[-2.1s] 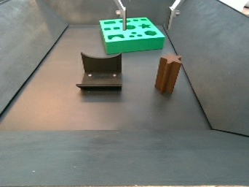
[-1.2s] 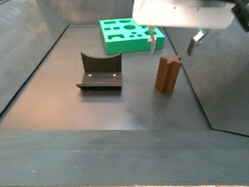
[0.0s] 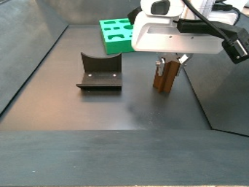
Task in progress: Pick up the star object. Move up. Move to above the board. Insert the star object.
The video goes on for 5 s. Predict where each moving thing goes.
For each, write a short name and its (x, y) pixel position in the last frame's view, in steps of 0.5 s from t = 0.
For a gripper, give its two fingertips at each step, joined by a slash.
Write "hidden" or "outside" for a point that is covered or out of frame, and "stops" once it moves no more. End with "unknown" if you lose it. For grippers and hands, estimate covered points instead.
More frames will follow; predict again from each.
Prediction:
brown star peg: (167, 73) (168, 72) (170, 66) (175, 48) (181, 31) (187, 14) (194, 1) hidden hidden hidden hidden
gripper: (161, 74)/(175, 74) (162, 73)/(176, 74) (164, 67)/(177, 67) (168, 50)/(183, 50) (177, 25)/(193, 25) outside outside outside outside outside outside

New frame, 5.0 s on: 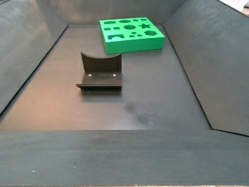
brown star peg: hidden hidden (147, 2) (147, 2) (146, 4) (147, 7) (147, 11) (144, 14) (147, 14) (150, 14) (151, 14)
gripper: outside outside outside outside outside outside (143, 8)/(152, 8) (140, 12)/(149, 12) (143, 12)/(151, 12) (148, 12)/(156, 12) (146, 13)/(154, 12)

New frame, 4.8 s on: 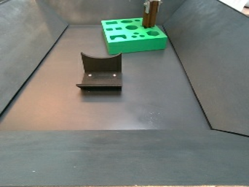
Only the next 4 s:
brown star peg: (151, 14) (152, 14) (154, 14) (155, 14) (156, 14) (157, 13) (157, 13) (155, 15) (153, 18)
green shape board: (134, 35) (135, 35) (137, 35) (139, 35) (140, 34) (141, 33) (141, 33) (139, 33) (137, 32)
gripper: (147, 12)/(155, 11) (146, 13)/(154, 12) (148, 14)/(156, 13) (153, 15)/(161, 14) (155, 14)/(162, 14) (155, 13)/(163, 14) (154, 13)/(162, 14) (151, 14)/(159, 14) (149, 18)/(157, 18)

